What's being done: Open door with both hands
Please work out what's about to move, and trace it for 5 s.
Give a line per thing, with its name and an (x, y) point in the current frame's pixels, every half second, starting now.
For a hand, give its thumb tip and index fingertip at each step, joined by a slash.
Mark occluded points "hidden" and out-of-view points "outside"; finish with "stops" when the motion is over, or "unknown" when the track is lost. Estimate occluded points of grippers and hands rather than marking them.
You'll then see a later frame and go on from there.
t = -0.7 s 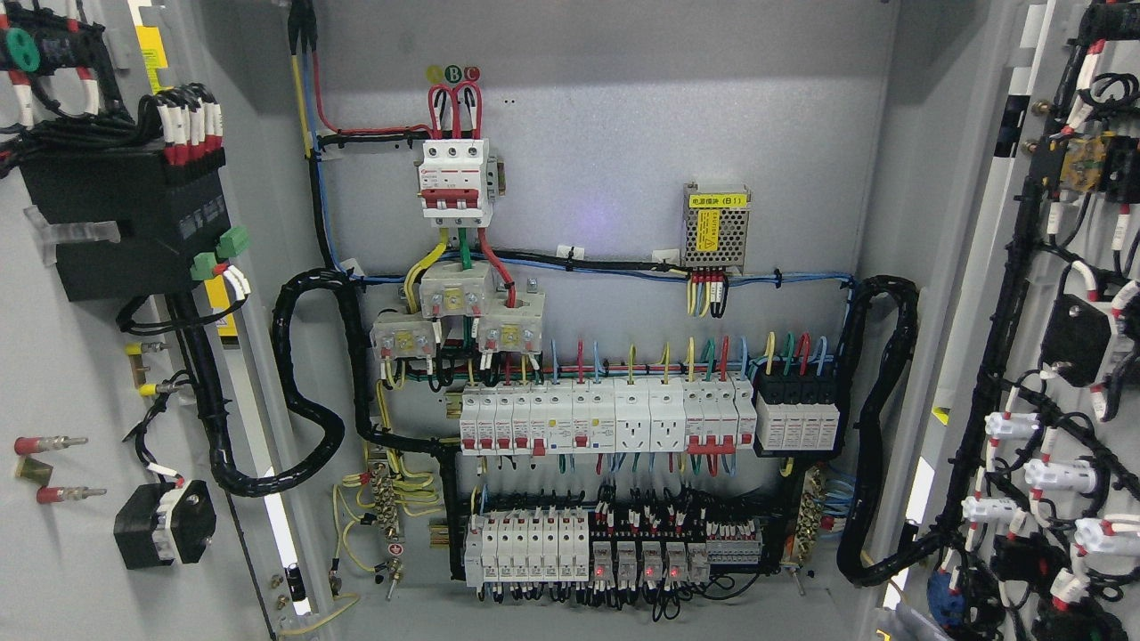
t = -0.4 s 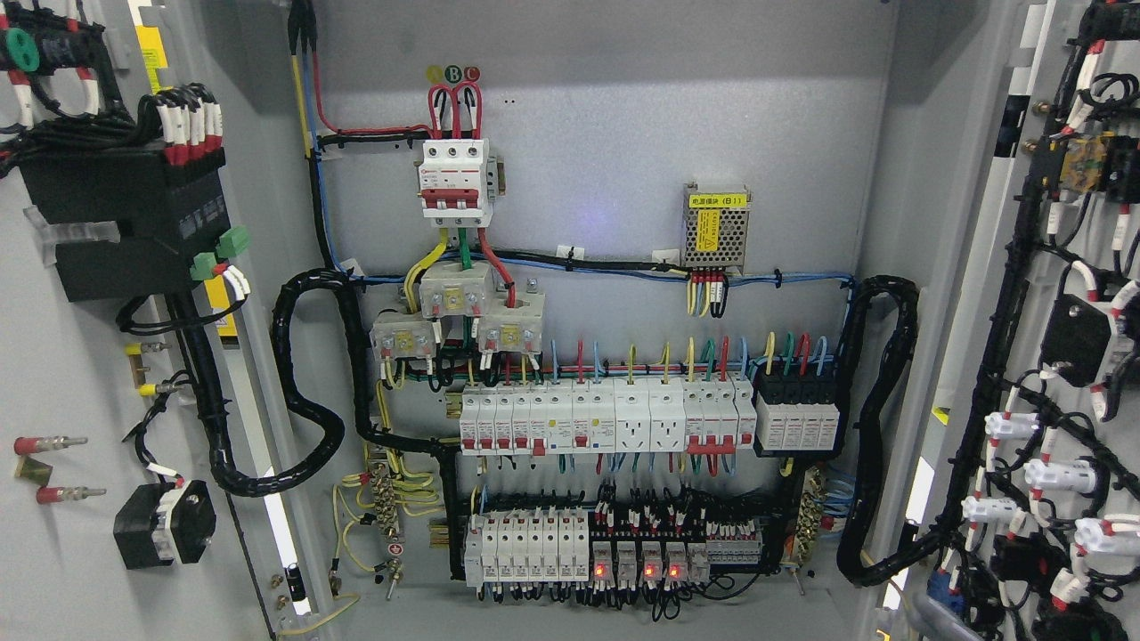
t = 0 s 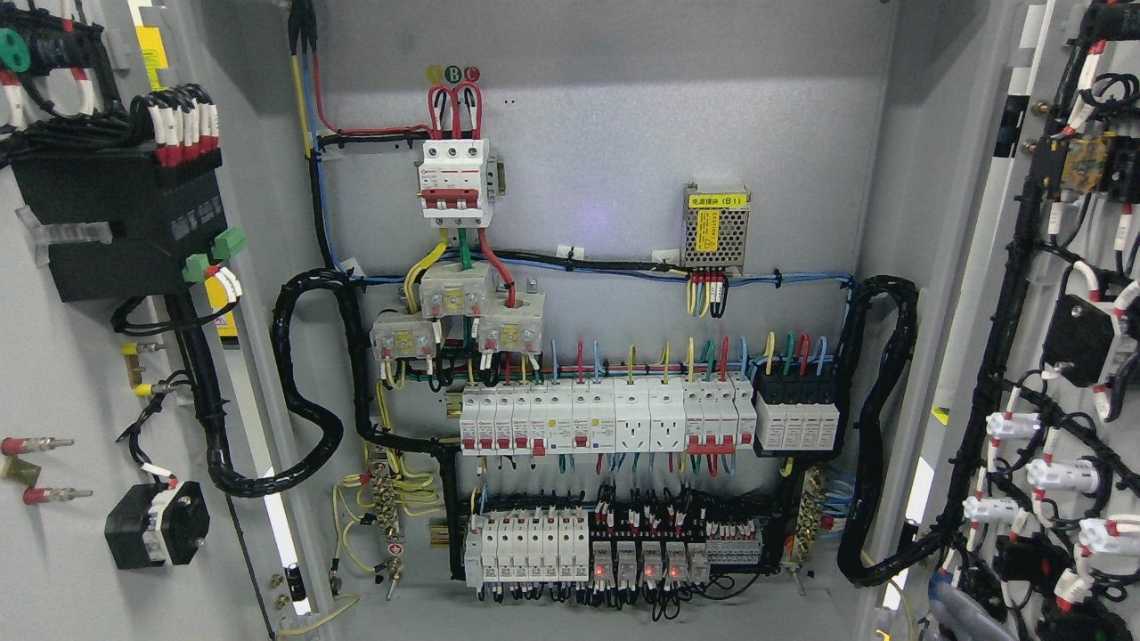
grey cabinet door with black meter: (105, 349) (103, 352) (101, 355) (98, 358) (96, 360) stops
grey cabinet door with wired switches: (1051, 358) (1054, 360) (1057, 362) (1060, 364) (1062, 366) (1064, 369) stops
right robot hand: (937, 639)/(932, 580) (967, 639)/(966, 575) (998, 639)/(1002, 572) (1037, 639)/(1041, 585) (1069, 639)/(1072, 598) outside outside outside outside outside outside

